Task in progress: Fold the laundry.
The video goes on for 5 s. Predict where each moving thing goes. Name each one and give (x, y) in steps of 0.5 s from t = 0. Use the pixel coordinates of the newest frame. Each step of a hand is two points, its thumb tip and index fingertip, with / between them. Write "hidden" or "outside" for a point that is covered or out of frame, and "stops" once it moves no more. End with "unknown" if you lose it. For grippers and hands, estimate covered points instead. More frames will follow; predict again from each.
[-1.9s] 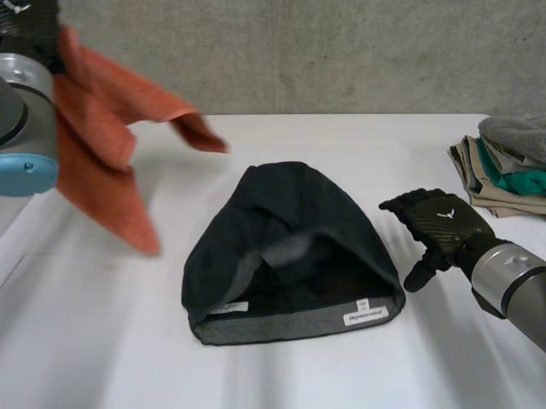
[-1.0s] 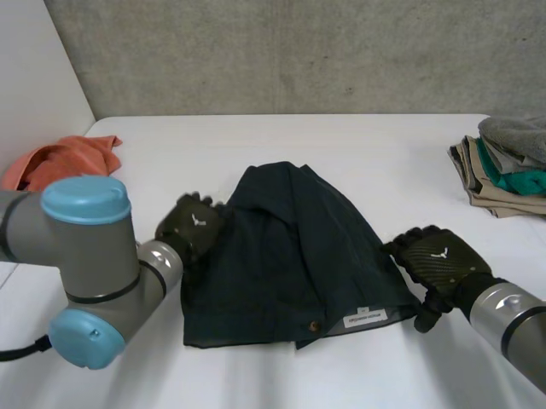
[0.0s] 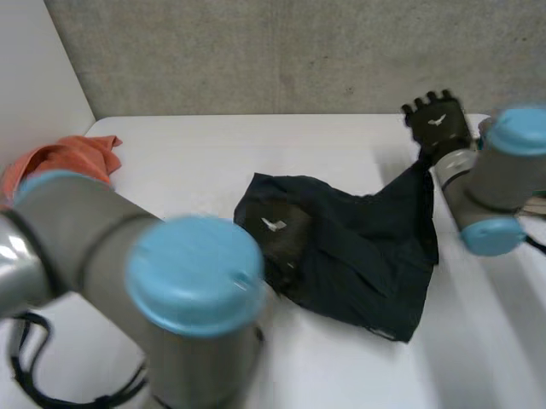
dark green shorts: (348, 245) (337, 241) (326, 236) (321, 216) (315, 196) (342, 55) (346, 116) (366, 165) (317, 197) (279, 149) (291, 43)
left robot hand: (288, 285)/(311, 239) (255, 247)/(272, 207) (221, 209)/(234, 176) (178, 167)/(187, 141) (176, 186)/(184, 162) outside outside (230, 229)/(233, 185) (167, 173)/(177, 141) (130, 135)/(141, 102) outside
right robot hand: (421, 162)/(406, 108) (418, 201)/(401, 150) (414, 241)/(396, 192) (439, 190)/(419, 160) (435, 158)/(415, 135) outside outside (392, 67)/(367, 32) (429, 103)/(401, 71) (448, 132)/(420, 102) outside

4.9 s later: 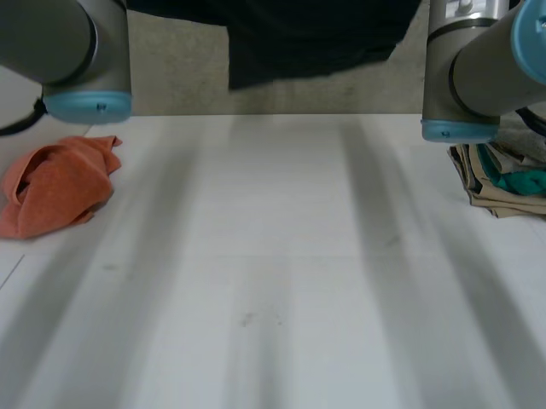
dark green shorts: (290, 13) (296, 162) (286, 243) (276, 282) (275, 284) (275, 284) (275, 282) (277, 277) (277, 274) stops
left robot hand: outside (213, 243)/(225, 209) (210, 267)/(226, 219) (249, 252)/(265, 207) (301, 204)/(311, 180) (272, 199)/(286, 174) (263, 194)/(278, 166) (252, 209)/(261, 186) (199, 220)/(210, 196) (194, 221)/(204, 186) (189, 293)/(206, 236)
right robot hand: outside (382, 222)/(368, 194) (407, 288)/(386, 254) (422, 343)/(395, 302) (419, 348)/(389, 301) (420, 344)/(391, 289) (423, 340)/(394, 287) (426, 337)/(397, 286) (426, 339)/(397, 288) (429, 333)/(401, 284) (428, 313)/(404, 270)

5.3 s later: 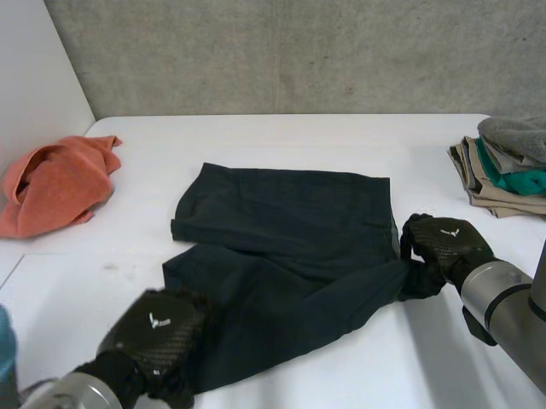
dark green shorts: (277, 266) (277, 264) (279, 264) (298, 278) (316, 227) (320, 232) (350, 242) (311, 255) (303, 257) (302, 259) (298, 260)
left robot hand: (184, 400)/(211, 320) (205, 387)/(219, 343) (185, 384)/(202, 345) (188, 332)/(208, 291) (229, 175)/(237, 149) (236, 199)/(247, 142) (211, 227)/(230, 151) (184, 224)/(200, 141) (254, 246)/(274, 174) (261, 260)/(274, 225) (264, 246)/(294, 174)
right robot hand: (421, 288)/(404, 254) (421, 283)/(403, 248) (431, 301)/(410, 267) (441, 312)/(419, 276) (417, 203)/(403, 177) (435, 240)/(418, 206) (486, 239)/(467, 206) (293, 278)/(257, 230) (333, 257)/(310, 189) (364, 261)/(340, 194) (350, 290)/(316, 222)

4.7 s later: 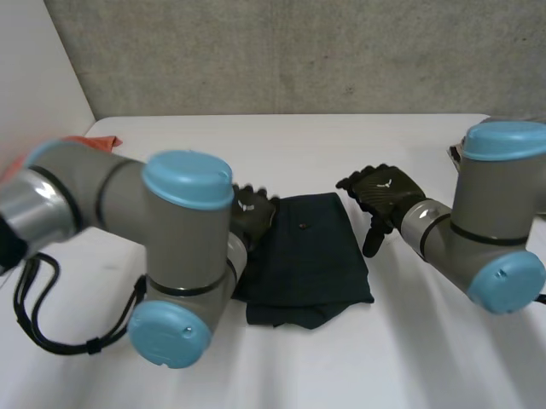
dark green shorts: (299, 260) (298, 260) (286, 249) (392, 101) (483, 55) (522, 119) stops
orange towel: (58, 186) (58, 186) (58, 186) (58, 186) (58, 186) (58, 186) (59, 185) (63, 183) (67, 181) (261, 222) (308, 219)
left robot hand: (258, 254)/(276, 202) (269, 240)/(305, 156) (264, 236)/(297, 151) (281, 197)/(317, 100) (306, 184)/(349, 79) (333, 201)/(386, 89) (294, 198)/(344, 94) (180, 189)/(209, 124) (65, 179)/(74, 153) (226, 176)/(236, 146) (235, 174)/(246, 141)
right robot hand: (369, 252)/(338, 185) (337, 315)/(302, 247) (328, 277)/(305, 230) (455, 138)/(434, 92) (531, 55)/(512, 9) outside outside outside (437, 245)/(400, 170) (447, 238)/(416, 160) (454, 218)/(426, 151)

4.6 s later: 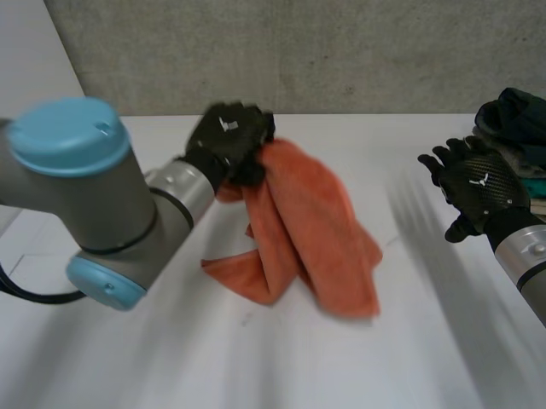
orange towel: (300, 230) (310, 216) (319, 202) (328, 187) (318, 94) (323, 116) (337, 217) (299, 200) (337, 232) (316, 55) (311, 213)
left robot hand: (258, 176)/(268, 145) (229, 174)/(241, 141) (200, 172)/(214, 136) (171, 170)/(188, 132) (166, 68)/(177, 50) (173, 61)/(186, 39) (203, 124)/(229, 68) (195, 124)/(226, 64) (200, 204)/(220, 169) (177, 0)/(188, 0) (218, 274)/(247, 240)
right robot hand: (450, 237)/(420, 158) (455, 213)/(427, 150) (460, 190)/(435, 141) (466, 166)/(442, 132) (463, 103)/(446, 66) (440, 125)/(417, 73) (369, 181)/(323, 114) (380, 118)/(358, 87) (452, 222)/(422, 192) (456, 34)/(449, 0) (408, 245)/(386, 209)

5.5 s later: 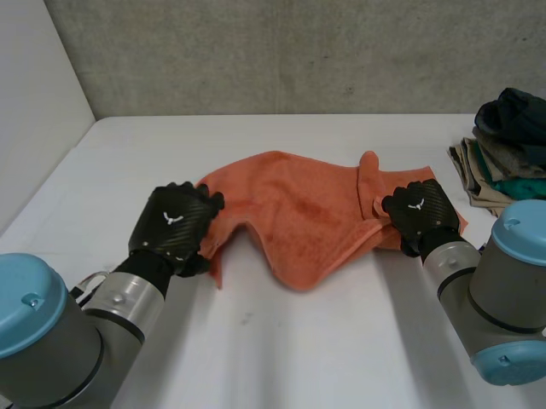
orange towel: (311, 213) (307, 216) (308, 204) (314, 203) (331, 234) (321, 226) (312, 224) (307, 223) (299, 177) (299, 216) (264, 123)
left robot hand: (205, 266)/(218, 206) (195, 279)/(202, 216) (160, 223)/(168, 176) (140, 177)/(150, 146) (176, 179)/(187, 153) (178, 202)/(190, 171) (168, 219)/(181, 187) (161, 224)/(175, 192) (98, 172)/(110, 130) (96, 168)/(110, 134) (94, 91)/(104, 65)
right robot hand: (409, 251)/(387, 212) (410, 250)/(389, 211) (438, 218)/(414, 180) (458, 191)/(431, 156) (440, 194)/(415, 165) (413, 246)/(388, 202) (408, 235)/(370, 187) (402, 220)/(369, 190) (486, 164)/(463, 137) (522, 161)/(497, 134) (501, 79)/(481, 65)

